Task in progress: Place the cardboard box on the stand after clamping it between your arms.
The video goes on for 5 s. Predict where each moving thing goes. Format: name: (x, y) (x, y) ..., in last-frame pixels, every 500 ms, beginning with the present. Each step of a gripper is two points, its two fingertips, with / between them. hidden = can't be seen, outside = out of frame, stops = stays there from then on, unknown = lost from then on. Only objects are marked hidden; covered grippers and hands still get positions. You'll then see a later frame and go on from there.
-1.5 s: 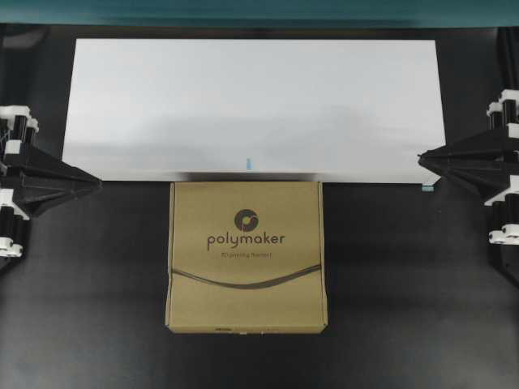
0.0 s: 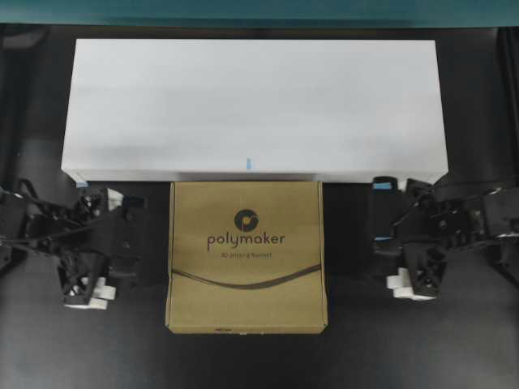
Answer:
brown Polymaker cardboard box: (247, 256) (247, 256) (245, 256) (246, 251) (248, 232) (249, 201) (249, 169) (246, 131) (245, 99) (244, 92) (241, 98)
robot's left gripper: (154, 236)/(145, 288) (175, 242)/(168, 290) (189, 241)/(183, 288) (191, 239)/(186, 286) (180, 207)/(176, 262) (181, 166)/(179, 220) (187, 138)/(186, 190) (181, 96)/(183, 147) (176, 61)/(184, 109) (174, 60)/(182, 107) (159, 62)/(169, 108)
robot's right gripper: (361, 285)/(357, 233) (326, 282)/(325, 233) (308, 284)/(307, 236) (309, 283)/(308, 234) (320, 263)/(319, 207) (319, 230)/(321, 174) (316, 212)/(316, 158) (308, 162)/(308, 109) (304, 128)/(307, 76) (304, 118)/(306, 67) (316, 115)/(319, 64)

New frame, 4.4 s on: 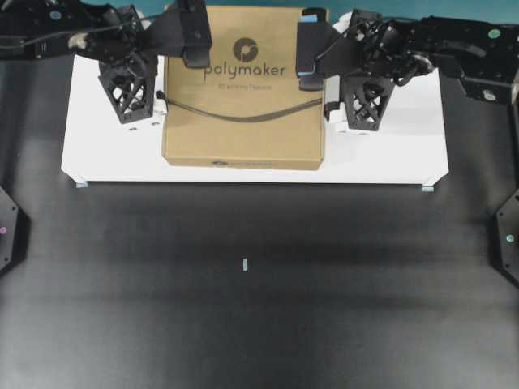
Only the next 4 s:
robot's left gripper: (175, 58)/(184, 106) (159, 62)/(169, 108) (144, 52)/(155, 99) (90, 53)/(105, 108) (56, 94)/(64, 155) (44, 141)/(34, 208) (38, 140)/(27, 207) stops
robot's right gripper: (304, 119)/(306, 67) (312, 117)/(315, 66) (338, 100)/(347, 49) (381, 114)/(398, 60) (429, 149)/(441, 85) (481, 205)/(476, 139) (495, 200)/(486, 133) (500, 199)/(490, 132) (496, 201)/(487, 135)

